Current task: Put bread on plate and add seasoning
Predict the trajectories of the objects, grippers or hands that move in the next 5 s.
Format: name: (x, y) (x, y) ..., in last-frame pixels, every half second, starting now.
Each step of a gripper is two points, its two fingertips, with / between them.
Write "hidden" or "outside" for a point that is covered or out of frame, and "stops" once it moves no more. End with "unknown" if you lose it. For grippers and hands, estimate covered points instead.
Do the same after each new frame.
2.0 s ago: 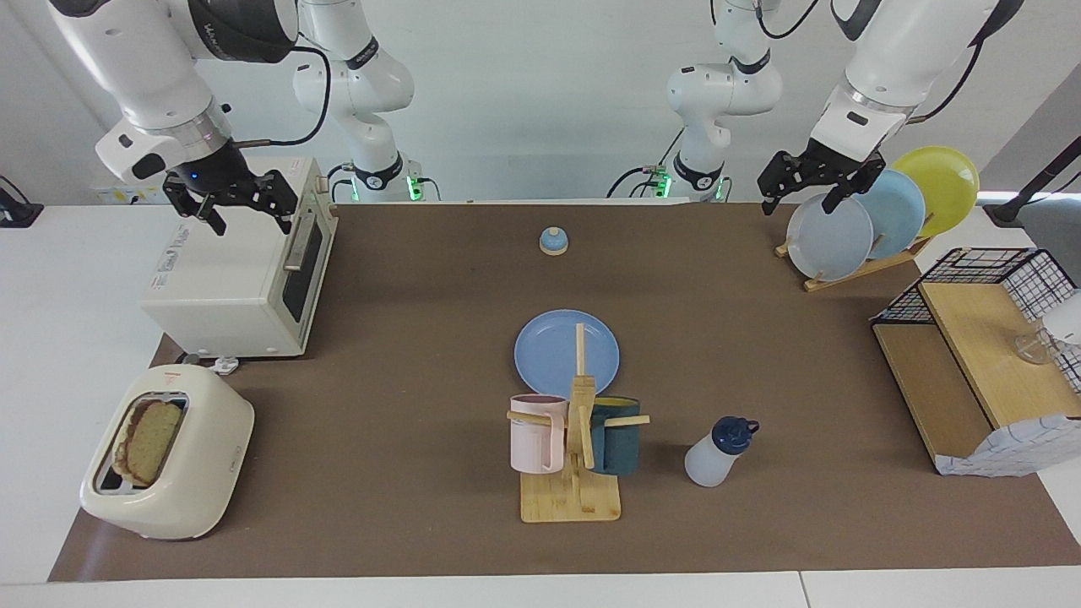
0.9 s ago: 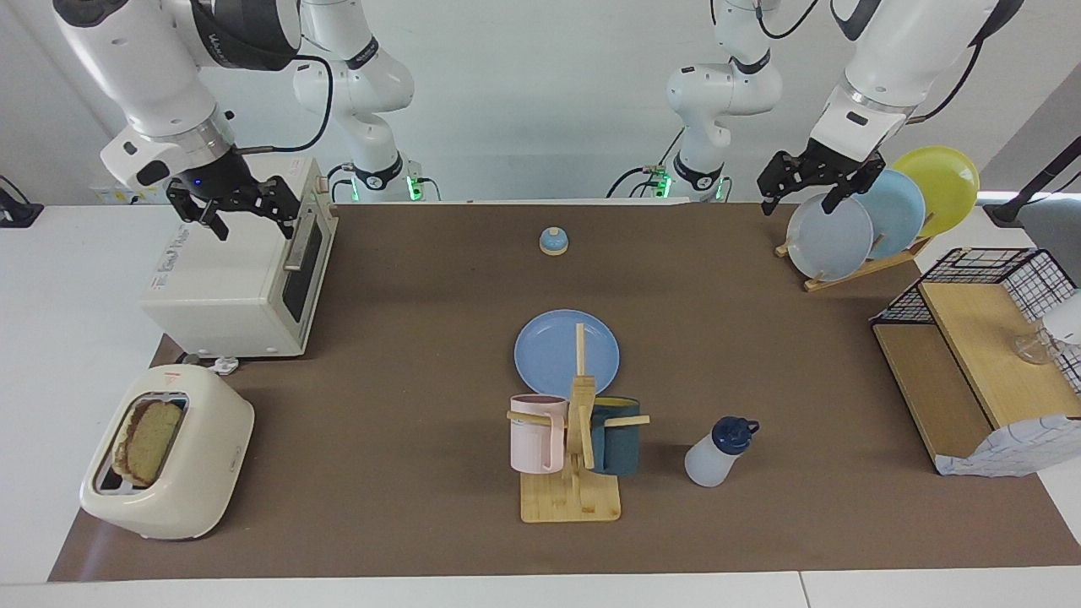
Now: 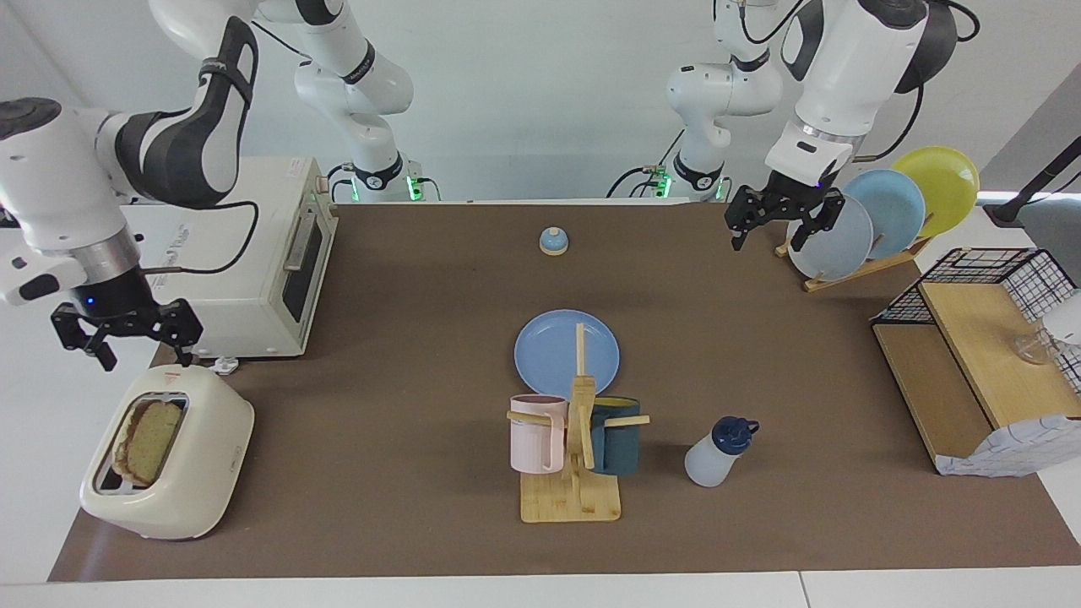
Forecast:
slice of bread: (149, 444) (149, 444) (146, 444) (147, 442) (193, 419) (329, 372) (466, 338) (554, 324) (570, 332) (565, 339) (562, 340)
robot's left gripper: (744, 244)/(799, 244) (710, 286)/(763, 289) (694, 323)/(744, 327) (687, 354)/(735, 358) (687, 380)/(735, 384) (690, 399)/(738, 399) (686, 415)/(733, 412) (697, 434)/(745, 429) (691, 439)/(740, 435) (689, 448)/(738, 443) (688, 455)/(737, 450)
robot's right gripper: (116, 364)/(187, 361) (94, 396)/(167, 394) (101, 426)/(176, 420) (141, 425)/(161, 422) (150, 398)/(157, 396) (337, 338)/(343, 336) (469, 309)/(474, 309) (571, 290)/(576, 289) (562, 312)/(566, 311) (560, 316)/(564, 315) (558, 323)/(563, 321)

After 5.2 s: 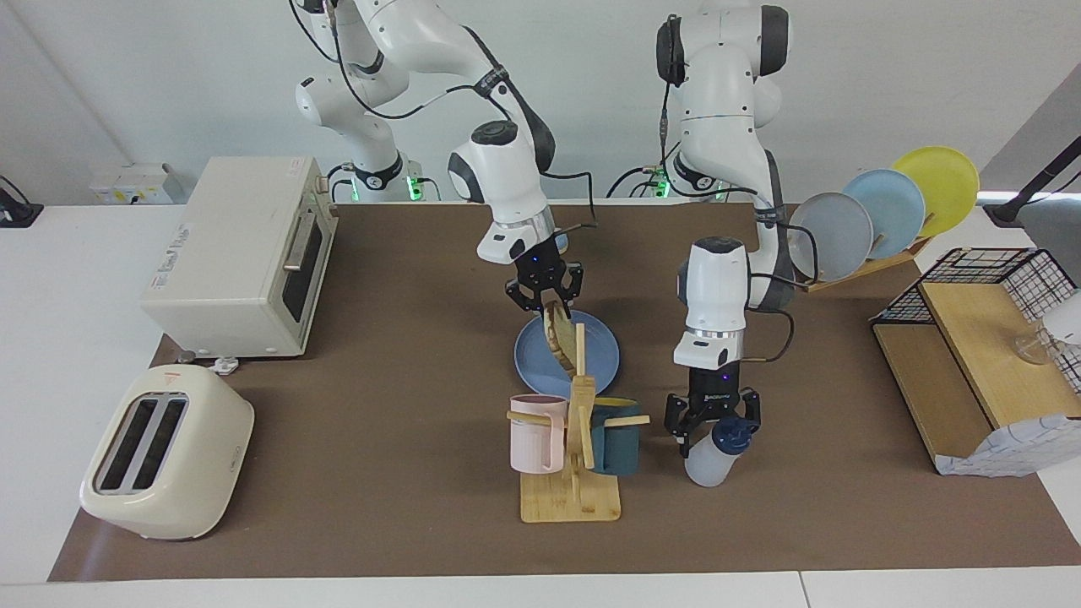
seasoning bottle with blue cap: (716, 453) (716, 453) (718, 454) (727, 446) (740, 410) (730, 342) (686, 280) (646, 255) (636, 241) (626, 234) (624, 229)
robot's left gripper: (691, 457)/(741, 452) (693, 459)/(743, 453) (703, 464)/(732, 460) (712, 464)/(740, 461) (727, 419)/(751, 416) (723, 341)/(751, 347) (665, 275)/(688, 289) (647, 250)/(662, 267) (638, 239)/(647, 258) (629, 233)/(637, 252) (627, 228)/(634, 246)
robot's right gripper: (549, 324)/(568, 318) (508, 294)/(559, 285) (413, 276)/(471, 272) (290, 226)/(352, 224) (230, 238)/(293, 234) (231, 242)/(293, 238) (223, 241)/(285, 238) (219, 240)/(281, 238) (240, 238)/(302, 233) (405, 192)/(461, 174) (506, 185)/(549, 170)

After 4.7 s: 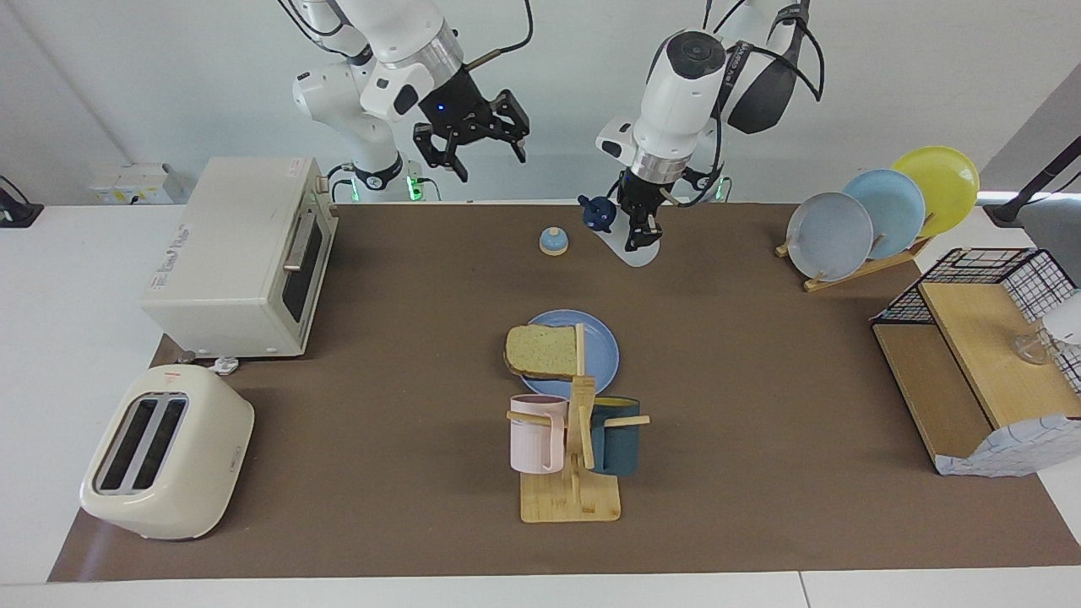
robot's right gripper: (463, 180)/(517, 162) (534, 185)/(569, 173) (558, 190)/(587, 180) (565, 199)/(591, 190) (573, 206)/(598, 197) (575, 197)/(599, 189) (579, 195)/(596, 189) (585, 193)/(589, 191) (584, 194)/(586, 194) (570, 204)/(575, 203) (451, 238)/(497, 231)

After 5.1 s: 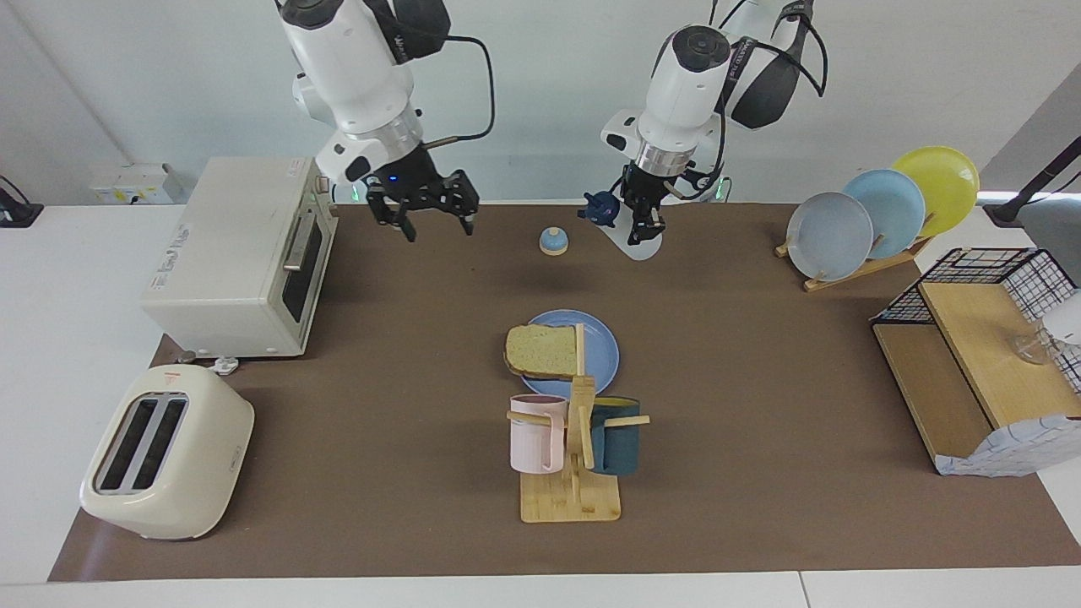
seasoning bottle with blue cap: (627, 226) (627, 230) (631, 262) (641, 299) (653, 313) (656, 315) (660, 313) (656, 318) (644, 317) (619, 301) (642, 309)
robot's left gripper: (628, 225)/(636, 243) (629, 228)/(637, 246) (637, 258)/(646, 275) (648, 298)/(658, 315) (660, 310)/(670, 325) (668, 311)/(675, 326) (674, 305)/(680, 320) (665, 313)/(669, 328) (660, 312)/(662, 326) (626, 289)/(625, 302) (658, 303)/(660, 316)
robot's right gripper: (422, 239)/(473, 233) (263, 230)/(325, 227) (233, 252)/(297, 249) (225, 256)/(288, 252) (219, 242)/(284, 239) stops

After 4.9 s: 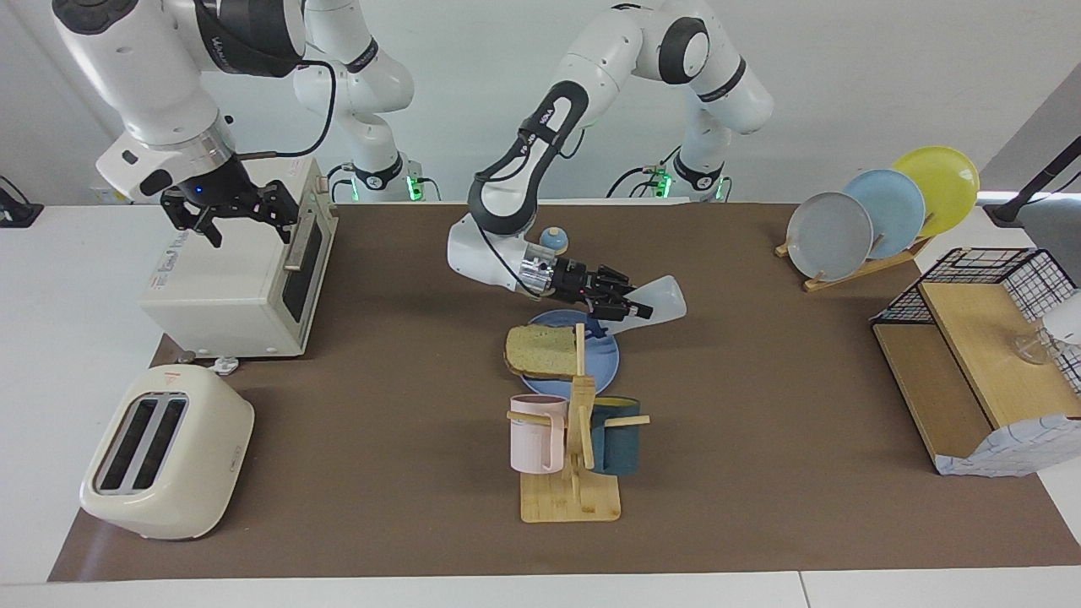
seasoning bottle with blue cap: (638, 307) (661, 317) (621, 305) (649, 321) (651, 327) (665, 330) (702, 346) (733, 376) (742, 408) (738, 428) (734, 432)
robot's left gripper: (650, 300)/(651, 313) (675, 311)/(677, 325) (633, 297)/(632, 309) (667, 316)/(669, 330) (661, 318)/(663, 331) (677, 320)/(685, 331) (707, 337)/(720, 348) (745, 368)/(770, 377) (734, 410)/(762, 415) (725, 440)/(753, 440) (724, 438)/(749, 438)

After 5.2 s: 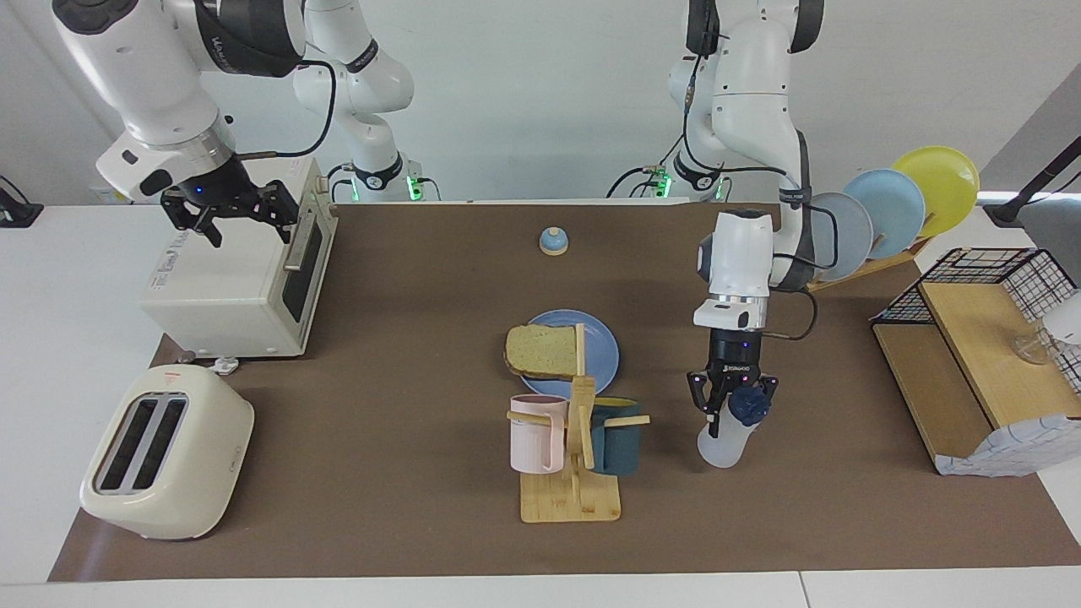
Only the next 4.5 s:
robot's left gripper: (721, 437)/(746, 438) (716, 446)/(741, 446) (722, 450)/(747, 450) (724, 454)/(749, 454) (725, 455)/(747, 455) (717, 449)/(769, 448) (721, 443)/(773, 442) (706, 400)/(758, 400) (648, 347)/(698, 347) (661, 288)/(715, 287)

